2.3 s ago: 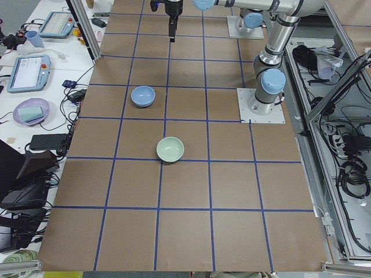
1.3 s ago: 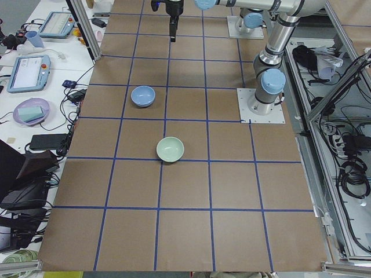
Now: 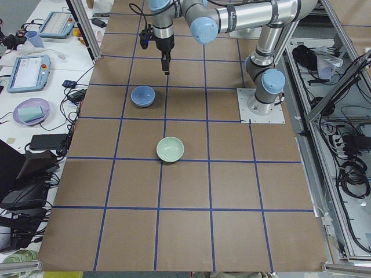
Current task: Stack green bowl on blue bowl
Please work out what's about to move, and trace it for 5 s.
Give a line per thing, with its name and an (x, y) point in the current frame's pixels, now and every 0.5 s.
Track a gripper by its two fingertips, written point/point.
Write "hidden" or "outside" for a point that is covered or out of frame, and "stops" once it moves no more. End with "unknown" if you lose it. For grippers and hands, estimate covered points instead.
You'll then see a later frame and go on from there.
green bowl: (170, 149) (170, 149) (170, 149) (170, 149) (170, 149) (170, 149) (170, 149) (171, 149) (172, 148) (172, 145) (170, 139)
black robot gripper: (167, 75)/(167, 71) (165, 107)/(165, 101) (162, 138)/(163, 132) (163, 154)/(163, 146) (164, 162)/(165, 153) (166, 169)/(166, 159) (168, 167)/(167, 157) (169, 163)/(169, 157) (169, 160)/(169, 157) (169, 157)/(169, 155) (167, 151)/(167, 149)

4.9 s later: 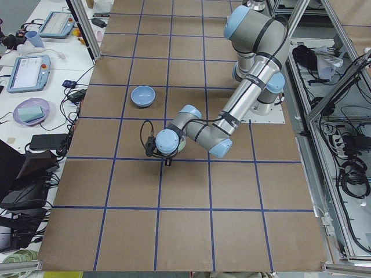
green bowl: (172, 143) (160, 123) (149, 102) (144, 93) (142, 90) (141, 89) (142, 92) (142, 95) stops
black robot gripper: (169, 155)/(169, 153) (158, 134)/(157, 132) (147, 113)/(146, 111) (142, 103)/(141, 101) (139, 99)/(139, 97) (138, 98)/(138, 96) (139, 101)/(139, 98) (140, 104)/(140, 100) (139, 102)/(139, 98) (146, 83)/(146, 79) (154, 63)/(154, 59)

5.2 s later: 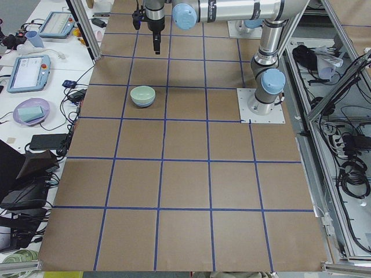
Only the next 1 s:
black robot gripper: (157, 54)/(157, 51) (164, 49)/(164, 46) (172, 44)/(172, 41)

